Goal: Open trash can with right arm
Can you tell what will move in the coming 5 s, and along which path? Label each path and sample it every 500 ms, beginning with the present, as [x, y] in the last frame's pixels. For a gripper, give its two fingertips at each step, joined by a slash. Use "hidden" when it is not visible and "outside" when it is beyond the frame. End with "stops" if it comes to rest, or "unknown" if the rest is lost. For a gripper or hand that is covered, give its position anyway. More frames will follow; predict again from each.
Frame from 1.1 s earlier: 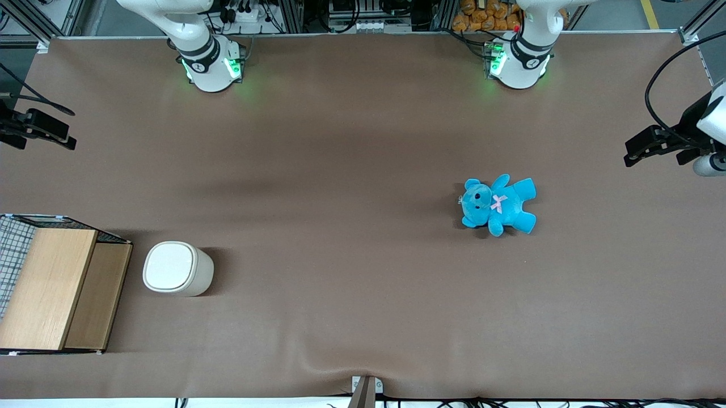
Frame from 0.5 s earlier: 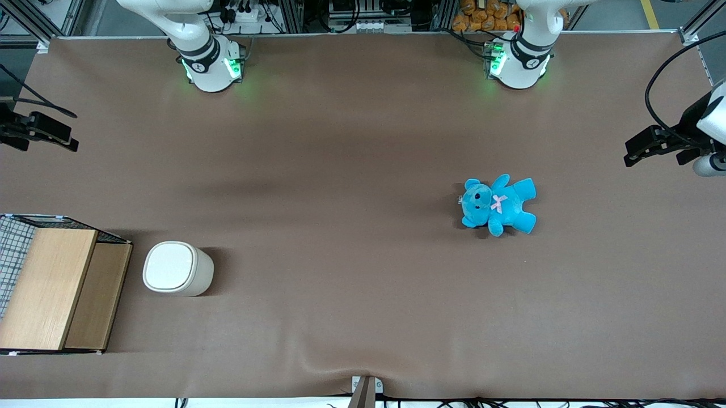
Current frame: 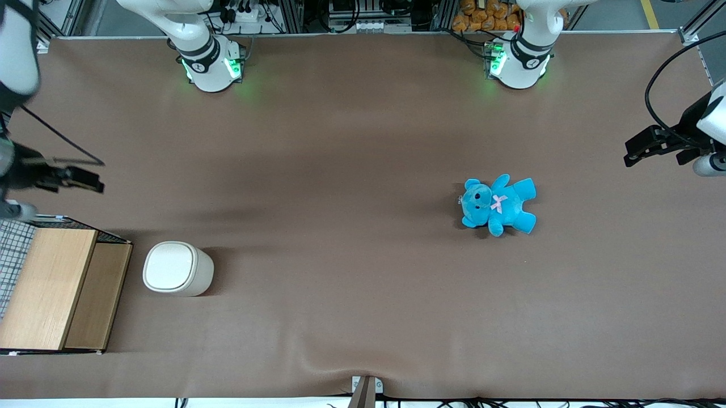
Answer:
gripper: [62, 190]/[103, 190] [104, 226]/[121, 227] [133, 253]/[133, 253] [145, 266]/[145, 266] [150, 271]/[150, 271] [150, 273]/[150, 273] [147, 261]/[147, 261] [138, 249]/[142, 249] [99, 238]/[131, 239] [56, 204]/[98, 206] [36, 158]/[80, 158]

